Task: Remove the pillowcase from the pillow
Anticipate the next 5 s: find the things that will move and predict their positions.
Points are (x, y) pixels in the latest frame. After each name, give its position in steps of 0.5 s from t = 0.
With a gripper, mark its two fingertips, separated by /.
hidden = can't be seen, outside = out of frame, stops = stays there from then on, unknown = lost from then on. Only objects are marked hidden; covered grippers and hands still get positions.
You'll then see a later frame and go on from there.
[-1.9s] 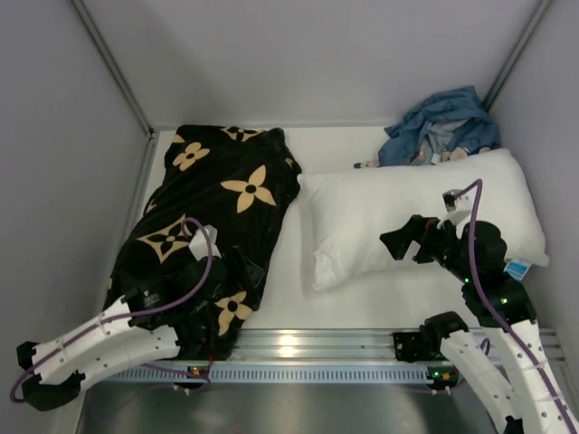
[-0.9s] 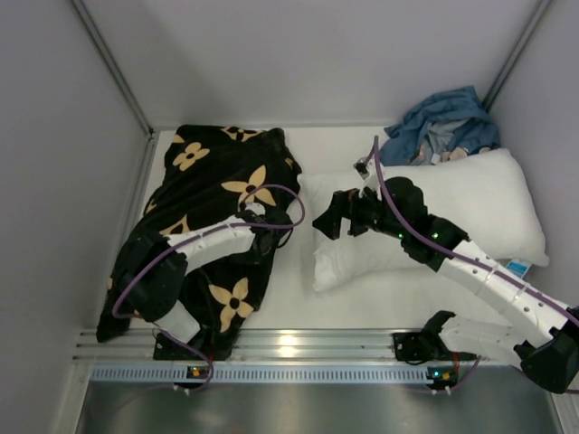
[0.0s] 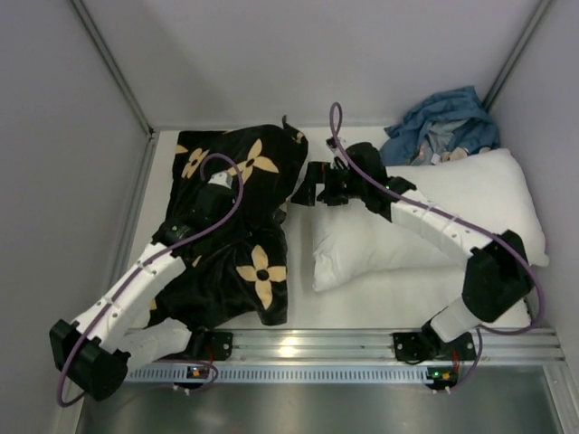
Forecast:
black pillowcase with tan flowers: (228, 226) (238, 229) (259, 212) (216, 210) (231, 220) (245, 199) (215, 230) (215, 279) (214, 261) (215, 257) (217, 262)
robot's left gripper: (251, 230)/(251, 229) (251, 240)/(251, 240) (275, 220)/(275, 220) (216, 229)/(217, 228) (242, 245)/(243, 245) (257, 234)/(273, 224) (193, 250)/(195, 238) (189, 246)/(189, 245) (239, 239)/(247, 233) (249, 256)/(258, 250) (262, 254)/(273, 248)
robot's right gripper: (291, 200)/(314, 199) (258, 181)/(276, 186) (271, 141)/(272, 141) (193, 143)/(193, 142) (215, 173)/(215, 173) (227, 148)/(227, 147) (166, 199)/(167, 199) (178, 269)/(194, 246) (272, 199)/(298, 189) (275, 232)/(300, 225) (286, 254)/(292, 253)

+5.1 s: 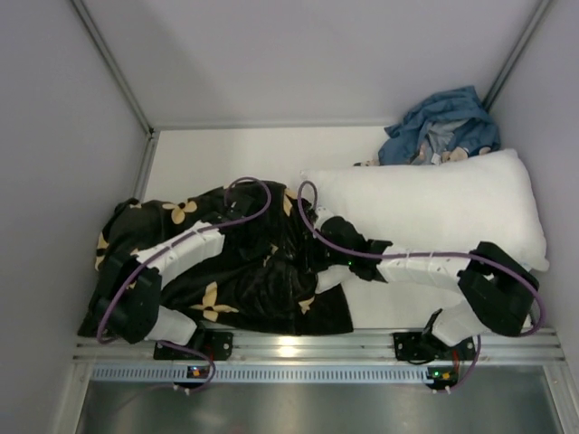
black pillowcase with tan flowers: (217, 264) (216, 256) (215, 249) (215, 249) (215, 249) (215, 249) (215, 252) (216, 253) (218, 257) (227, 262) (230, 264)
cream pillow with yellow edge: hidden hidden hidden hidden hidden hidden (217, 248) (218, 248) (224, 251) (234, 256) (236, 258)
large white pillow: (423, 218) (423, 217) (423, 216) (423, 216) (423, 216) (423, 216) (423, 216) (424, 216) (429, 218) (436, 220) (437, 221)
robot's left gripper: (266, 255)/(270, 253) (250, 223)/(264, 217) (267, 214)/(291, 208) (261, 220)/(277, 216) (258, 223)/(270, 220) (265, 229)/(265, 229) (251, 242)/(251, 242) (250, 246)/(250, 246) (244, 255)/(244, 255) (235, 254)/(235, 254) (213, 239)/(239, 227)
robot's right gripper: (291, 267)/(294, 266) (290, 293)/(305, 283) (318, 251)/(337, 244) (319, 258)/(339, 250) (315, 261)/(333, 253) (307, 263)/(327, 256) (267, 243)/(286, 236) (266, 240)/(282, 234) (320, 239)/(320, 239) (325, 255)/(325, 255) (328, 261)/(328, 261)

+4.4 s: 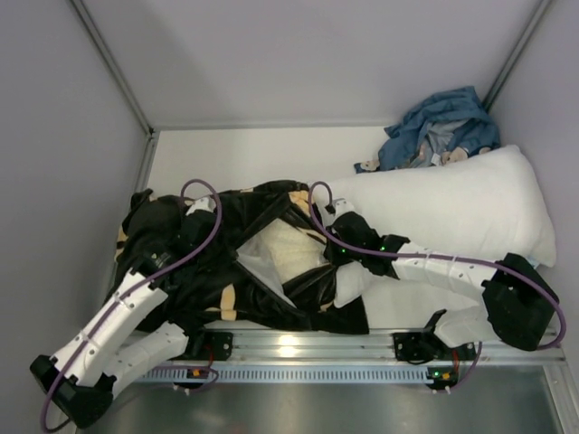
black pillowcase with tan flowers: (226, 262) (229, 264) (233, 265) (233, 266) (232, 265) (230, 263) (223, 262) (219, 261) (218, 262) (217, 260) (213, 254)
cream pillow with yellow edge: (233, 256) (236, 258) (238, 259) (239, 259) (237, 259) (234, 258) (227, 259) (222, 260) (221, 260) (222, 259) (224, 256)
robot's left gripper: (235, 254)/(235, 254) (211, 242)/(238, 230) (293, 243)/(311, 242) (294, 267)/(324, 268) (305, 270)/(305, 270) (279, 240)/(279, 240) (266, 235)/(266, 235) (254, 246)/(254, 246) (253, 250)/(253, 250) (253, 258)/(253, 258) (253, 262)/(253, 262)
robot's right gripper: (325, 254)/(325, 254) (328, 261)/(328, 261) (329, 264)/(329, 264) (330, 265)/(330, 265) (331, 266)/(331, 266) (317, 278)/(317, 278) (309, 277)/(309, 277) (283, 247)/(306, 232) (275, 238)/(294, 225) (298, 203)/(298, 203) (292, 181)/(292, 181)

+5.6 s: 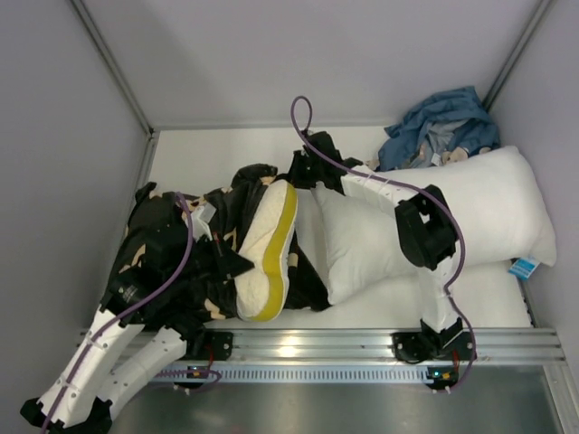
black pillowcase with tan flowers: (204, 251) (204, 255) (204, 259) (204, 260) (204, 260) (202, 255) (196, 247) (199, 244) (207, 249) (215, 257) (222, 259)
cream pillow with yellow edge: (228, 254) (234, 258) (240, 262) (242, 264) (242, 263) (242, 253) (238, 236) (240, 233) (249, 243) (256, 254) (262, 257)
robot's left gripper: (252, 265)/(252, 265) (260, 268)/(260, 268) (268, 258)/(288, 255) (253, 242)/(279, 239) (246, 249)/(273, 245) (245, 252)/(271, 247) (244, 253)/(270, 249) (242, 259)/(268, 253) (232, 207)/(266, 202) (247, 210)/(278, 208) (272, 216)/(283, 216)
robot's right gripper: (282, 183)/(282, 183) (295, 179)/(321, 180) (319, 239)/(339, 237) (318, 284)/(335, 277) (299, 307)/(316, 298) (281, 252)/(302, 251) (273, 209)/(288, 215) (274, 205)/(274, 205) (284, 228)/(284, 228) (291, 235)/(291, 235) (294, 244)/(294, 244)

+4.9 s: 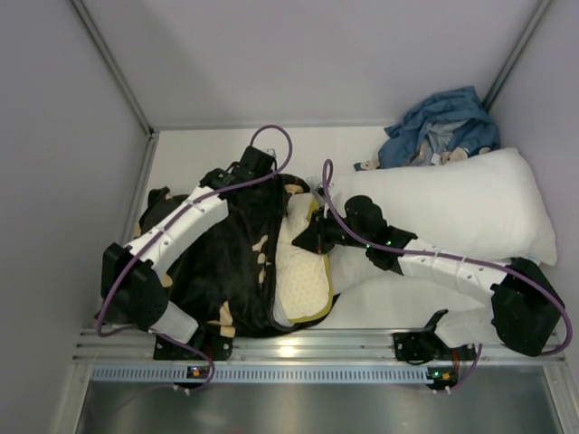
black pillowcase with tan flowers: (221, 258) (228, 269) (233, 269) (236, 269) (239, 265) (241, 250) (253, 235) (250, 238) (252, 242) stops
cream pillow with yellow edge: (259, 257) (282, 258) (291, 252) (298, 247) (305, 240) (312, 221) (326, 212) (329, 216) (337, 225) stops
robot's left gripper: (269, 215)/(286, 214) (244, 217)/(244, 217) (247, 218)/(272, 210) (271, 280)/(295, 274) (302, 279)/(302, 279) (285, 263)/(285, 263) (265, 250)/(288, 243) (239, 215)/(269, 206) (240, 205)/(264, 199) (264, 207)/(283, 202) (255, 204)/(255, 204)
robot's right gripper: (293, 243)/(293, 242) (320, 239)/(320, 239) (328, 231)/(329, 231) (327, 221)/(327, 220) (331, 215)/(331, 215) (341, 183)/(342, 183) (362, 179)/(363, 178) (366, 189)/(367, 189) (373, 203)/(374, 203) stops

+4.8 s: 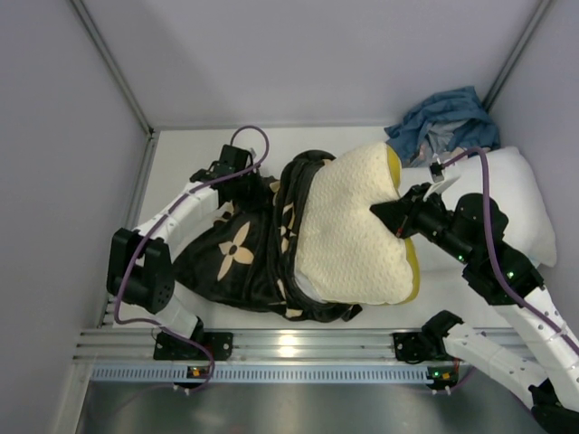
black pillowcase with tan flowers: (253, 242) (248, 244) (254, 241) (257, 236) (258, 239) (260, 241) (262, 241) (263, 235) (266, 224) (280, 220) (289, 218)
cream pillow with yellow edge: (337, 228) (337, 227) (345, 225) (354, 222) (356, 220) (356, 216) (354, 215) (356, 211) (373, 200) (386, 193) (392, 191)
robot's left gripper: (270, 208)/(270, 208) (201, 203)/(201, 203) (192, 206)/(192, 206) (189, 199)/(189, 199) (184, 206)/(204, 190) (249, 248)/(271, 240) (269, 274)/(292, 269) (264, 264)/(264, 264) (222, 252)/(222, 252) (258, 251)/(258, 251) (280, 255)/(281, 255)
robot's right gripper: (373, 206)/(374, 206) (379, 204)/(379, 204) (403, 202)/(404, 202) (416, 201)/(417, 201) (415, 198)/(416, 198) (407, 190)/(408, 190) (403, 186)/(404, 186) (412, 183)/(413, 183) (438, 165)/(439, 165) (446, 151)/(447, 151) (439, 144)/(440, 144)

